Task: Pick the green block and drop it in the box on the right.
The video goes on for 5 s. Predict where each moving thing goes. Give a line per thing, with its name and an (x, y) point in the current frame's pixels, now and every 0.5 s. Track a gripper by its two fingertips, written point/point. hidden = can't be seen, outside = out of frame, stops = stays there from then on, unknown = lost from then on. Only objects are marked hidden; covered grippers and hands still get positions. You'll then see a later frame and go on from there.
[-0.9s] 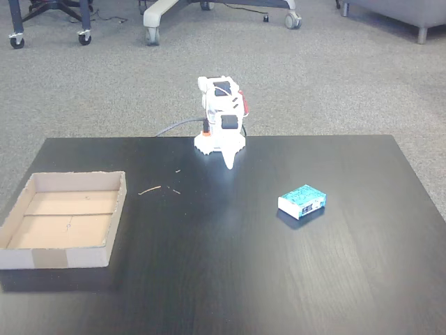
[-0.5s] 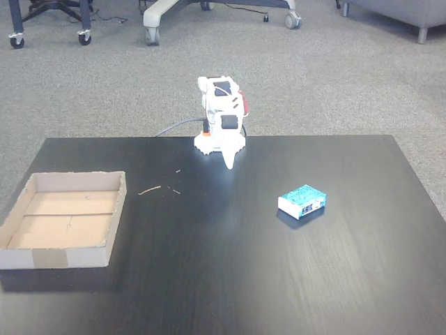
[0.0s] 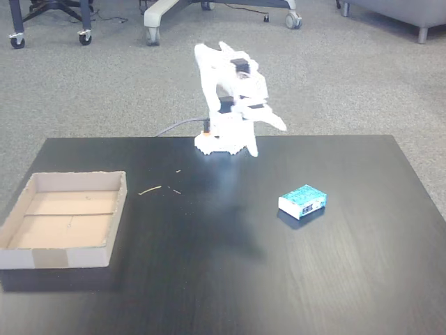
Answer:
small teal and white block: (302, 202) (302, 202) (298, 202) (297, 201) (228, 167) (141, 124) (70, 181) (82, 223) stops
white robot gripper: (255, 156)/(285, 130) (276, 189)/(317, 194) (282, 195)/(315, 210) (281, 189)/(317, 201) (220, 160)/(240, 169) (143, 125)/(141, 132) (73, 186)/(67, 191) (91, 177)/(77, 152) (224, 142)/(224, 140) (230, 159)/(230, 157) (234, 168)/(234, 167)

